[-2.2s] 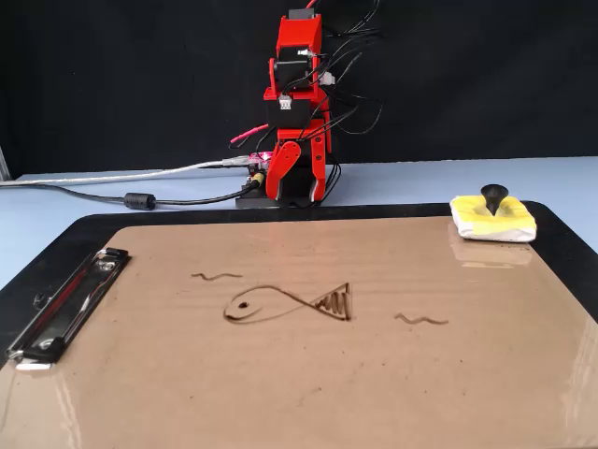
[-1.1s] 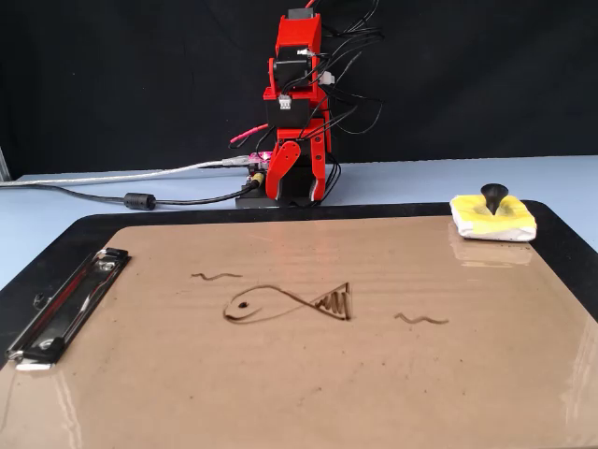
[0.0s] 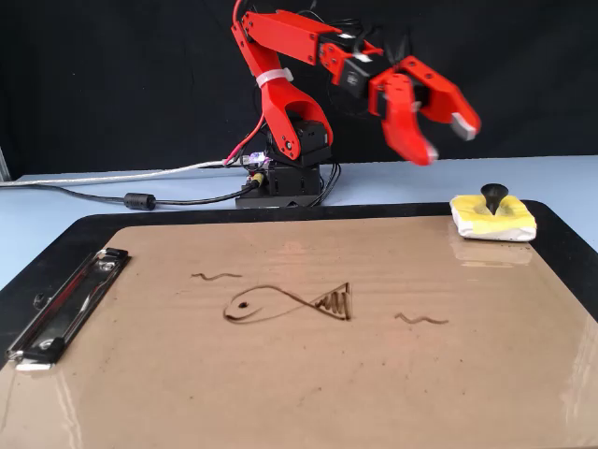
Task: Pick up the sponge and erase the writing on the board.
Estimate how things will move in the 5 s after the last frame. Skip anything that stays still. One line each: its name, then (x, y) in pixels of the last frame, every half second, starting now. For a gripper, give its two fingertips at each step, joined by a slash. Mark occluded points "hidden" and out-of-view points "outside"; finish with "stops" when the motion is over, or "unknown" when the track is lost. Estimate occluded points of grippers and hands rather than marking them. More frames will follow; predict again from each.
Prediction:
yellow and white sponge with black knob: (493, 216) (493, 216) (493, 216) (493, 217) (493, 216) (493, 215) (402, 230) (288, 249) (203, 251) (214, 247) (202, 239)
red robot gripper: (433, 161)/(471, 137) (514, 190)/(542, 162) (495, 210)/(515, 189) (497, 221)/(512, 202) (498, 218)/(510, 202) (500, 216)/(508, 201) (400, 228)/(419, 221) (275, 244)/(309, 246) (188, 256)/(212, 263) (200, 254)/(220, 262) (184, 246)/(202, 253)

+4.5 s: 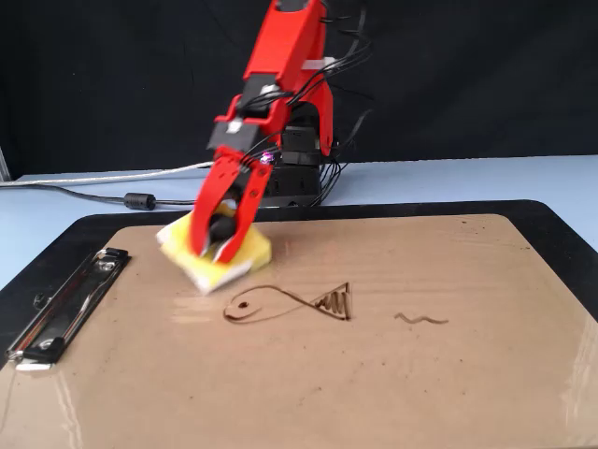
yellow and white sponge with black knob: (214, 247) (202, 239) (196, 236) (203, 257) (229, 275) (252, 263) (240, 256) (229, 248) (216, 246) (202, 249) (224, 258)
red robot gripper: (200, 254)/(220, 262) (184, 246)/(202, 253) (175, 242)/(192, 250) (181, 262)/(200, 269) (209, 282)/(230, 286) (234, 269)/(255, 272) (221, 261)/(241, 265) (209, 254)/(228, 259) (195, 250)/(213, 257) (179, 254)/(197, 261) (202, 263)/(221, 268)

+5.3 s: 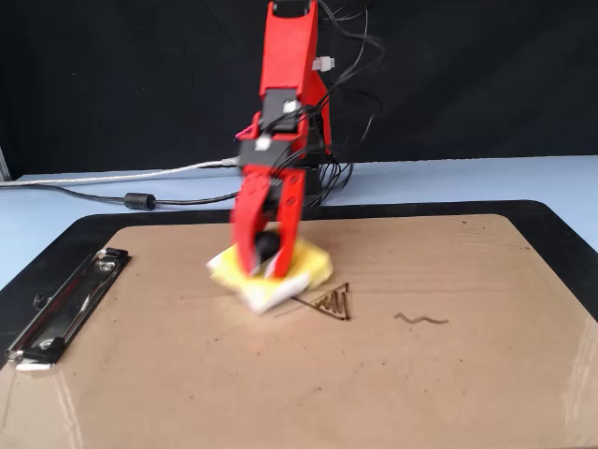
yellow and white sponge with black knob: (269, 268) (284, 292) (305, 293) (326, 295) (344, 298) (337, 290) (294, 277) (279, 284) (324, 284) (368, 285) (409, 276)
red robot gripper: (251, 274)/(273, 277) (264, 298)/(287, 298) (291, 301)/(313, 301) (318, 304)/(340, 303) (338, 309)/(360, 307) (331, 301)/(352, 300) (284, 288)/(304, 288) (267, 294)/(287, 295) (316, 294)/(337, 293) (366, 294)/(387, 290) (412, 287)/(433, 281)

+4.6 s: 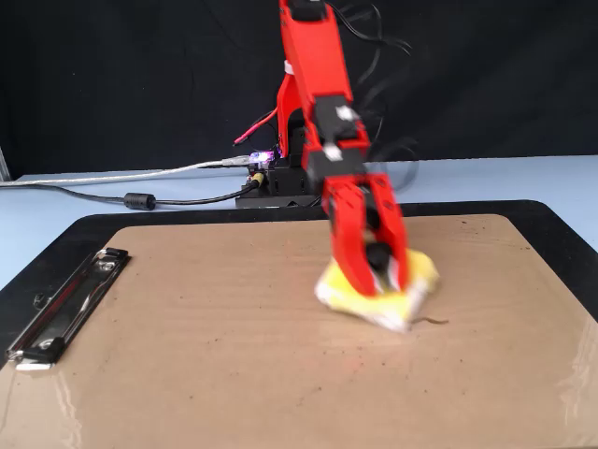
yellow and white sponge with black knob: (377, 285) (417, 273) (458, 262) (498, 250) (477, 221) (468, 216) stops
red robot gripper: (376, 294)/(397, 289) (421, 285)/(441, 278) (467, 276)/(486, 268) (513, 268)/(530, 257) (489, 233)/(505, 222) (481, 227)/(498, 214) (477, 220)/(509, 197) (386, 201)/(434, 183) (259, 209)/(305, 214) (268, 218)/(309, 222) (269, 210)/(310, 213)

